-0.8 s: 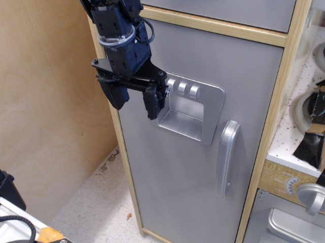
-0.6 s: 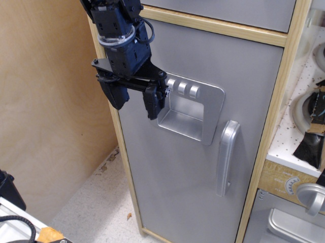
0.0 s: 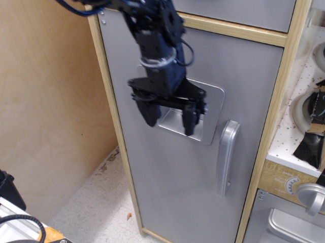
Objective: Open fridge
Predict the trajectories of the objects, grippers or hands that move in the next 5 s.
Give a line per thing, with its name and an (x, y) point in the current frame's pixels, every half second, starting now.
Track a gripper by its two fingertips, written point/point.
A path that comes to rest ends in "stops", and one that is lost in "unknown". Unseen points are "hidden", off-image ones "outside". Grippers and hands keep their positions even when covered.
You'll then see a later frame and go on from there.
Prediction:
grey fridge door: (188, 136) (188, 136) (188, 136) (187, 137) (177, 145) (169, 150) (171, 150) (173, 148) (173, 148) (164, 152) (150, 157)
black robot gripper: (152, 127)/(188, 136) (190, 138)/(229, 149) (198, 145)/(234, 156) (209, 157)/(229, 164) (186, 183)/(210, 189) (168, 217)/(212, 225) (224, 220)/(276, 232) (273, 191)/(320, 203) (254, 157)/(297, 173) (218, 144)/(259, 160) (179, 142)/(218, 154)

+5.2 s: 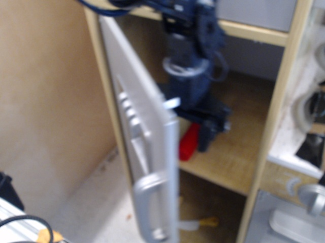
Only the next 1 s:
grey fridge door: (144, 159) (100, 164) (77, 164)
black robot gripper: (164, 141)/(202, 151) (116, 128)/(154, 141) (89, 121)/(126, 132)

